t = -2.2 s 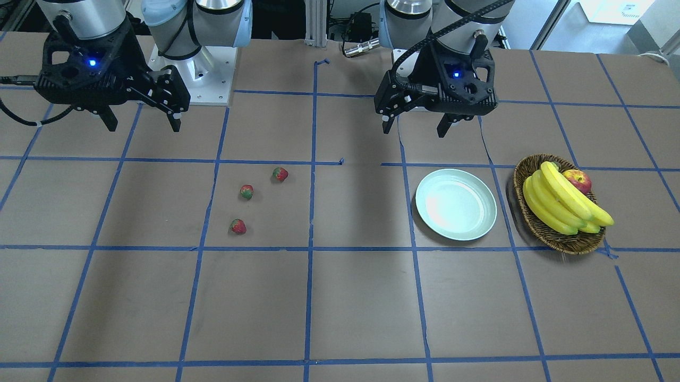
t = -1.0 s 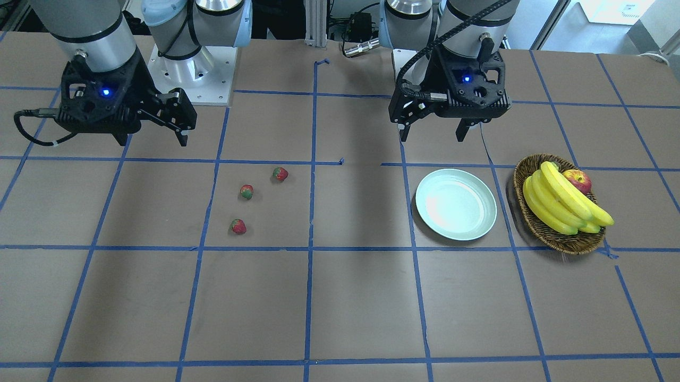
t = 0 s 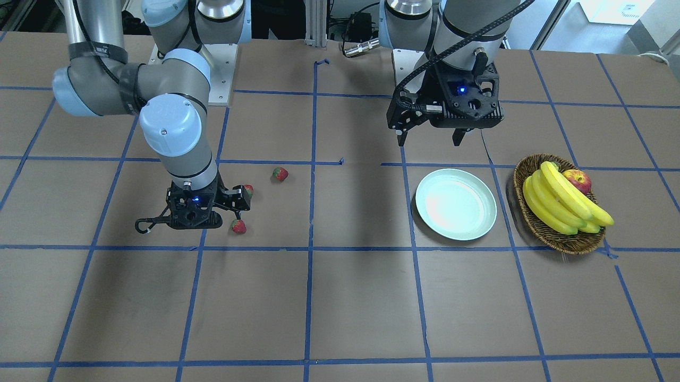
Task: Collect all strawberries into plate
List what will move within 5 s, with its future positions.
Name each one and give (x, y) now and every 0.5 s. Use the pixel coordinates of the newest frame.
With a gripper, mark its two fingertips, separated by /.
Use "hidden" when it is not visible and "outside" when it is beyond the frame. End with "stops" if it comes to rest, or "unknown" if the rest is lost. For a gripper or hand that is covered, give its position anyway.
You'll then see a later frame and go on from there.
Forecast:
red strawberry: (238, 226) (238, 226) (238, 226) hidden hidden (322, 221) (342, 217) (357, 215) stops
robot's right gripper: (237, 213)/(197, 215) (252, 218)/(215, 220) (246, 222)/(219, 224) (240, 226)/(227, 227) (262, 232)/(248, 233) (323, 220)/(310, 220) (357, 214)/(344, 213) (353, 201)/(317, 199) (289, 191)/(250, 191) (246, 184)/(209, 187) (264, 187)/(229, 188)

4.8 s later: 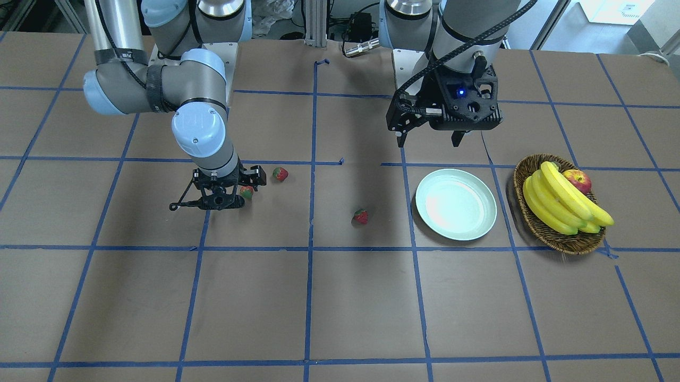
red strawberry: (246, 192) hidden hidden hidden hidden hidden (339, 214) stops
robot's right gripper: (255, 186)/(219, 188) (265, 188)/(232, 189) (260, 189)/(234, 189) (257, 200)/(244, 200) (299, 204)/(287, 203) (342, 207)/(330, 206) (351, 202)/(322, 202) (315, 182)/(278, 183) (299, 171)/(265, 172) (297, 168)/(263, 170) (293, 170)/(269, 171)

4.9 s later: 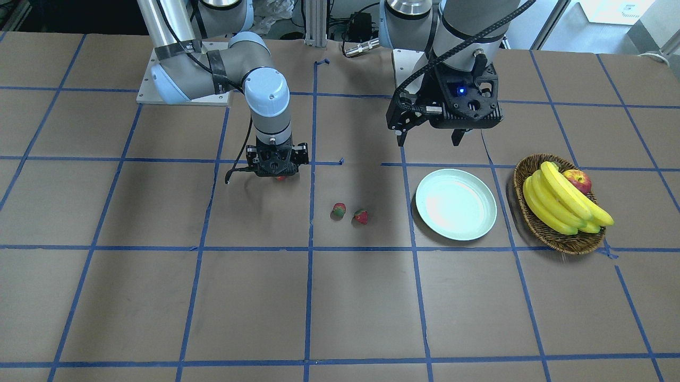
red strawberry: (280, 174) (289, 177) (298, 179) (317, 180) (344, 180) (348, 182) (351, 185) stops
robot's right gripper: (295, 169)/(266, 170) (289, 175)/(276, 176) (295, 181)/(283, 182) (331, 173)/(318, 173) (356, 180)/(344, 179) (362, 182)/(331, 181) (310, 175)/(272, 173) (227, 152)/(178, 152) (186, 136)/(128, 133) (190, 114)/(132, 111) (194, 115)/(137, 112)

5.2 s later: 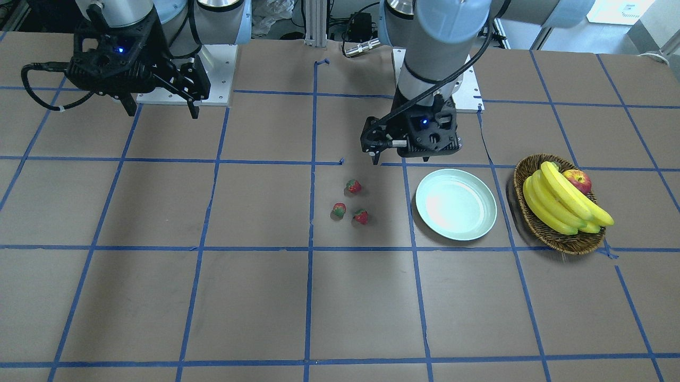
red strawberry: (361, 216) (361, 216) (361, 216) (361, 216) (362, 216) (384, 210) (427, 201) hidden hidden (458, 201) (458, 201)
robot's left gripper: (419, 158)/(374, 161) (392, 191)/(356, 200) (376, 206)/(347, 221) (367, 213)/(347, 223) (365, 210)/(353, 215) (382, 203)/(370, 207) (424, 191)/(412, 193) (457, 193)/(444, 194) (457, 192)/(423, 194) (396, 185)/(360, 187) (375, 180)/(345, 180)

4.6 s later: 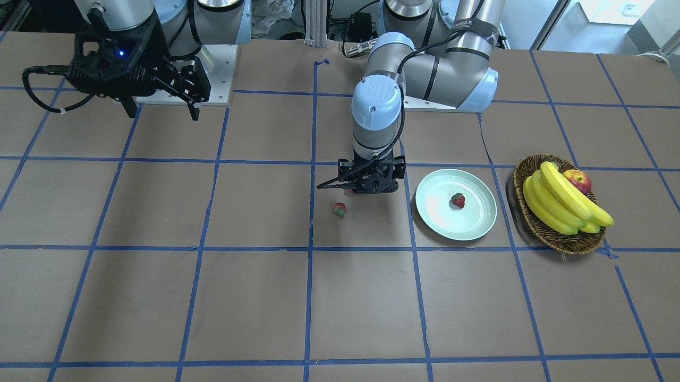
robot's left gripper: (386, 181)/(352, 183) (374, 181)/(343, 181) (368, 181)/(342, 181) (363, 182)/(343, 182) (360, 183)/(347, 183) (378, 188)/(364, 188) (431, 189)/(417, 189) (445, 193)/(431, 193) (446, 195)/(409, 197) (388, 199)/(351, 204) (357, 202)/(325, 206)

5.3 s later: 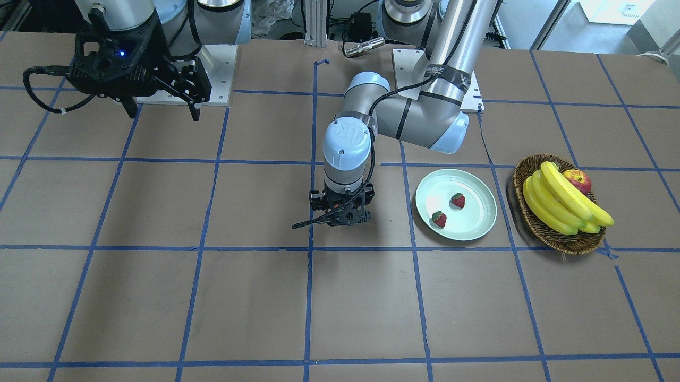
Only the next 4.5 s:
robot's left gripper: (352, 204)/(324, 208) (346, 204)/(330, 206) (356, 200)/(344, 200) (409, 181)/(397, 181) (447, 185)/(435, 184) (456, 189)/(433, 188) (446, 172)/(402, 171) (433, 138)/(381, 136) (438, 141)/(384, 132) (457, 144)/(403, 137)

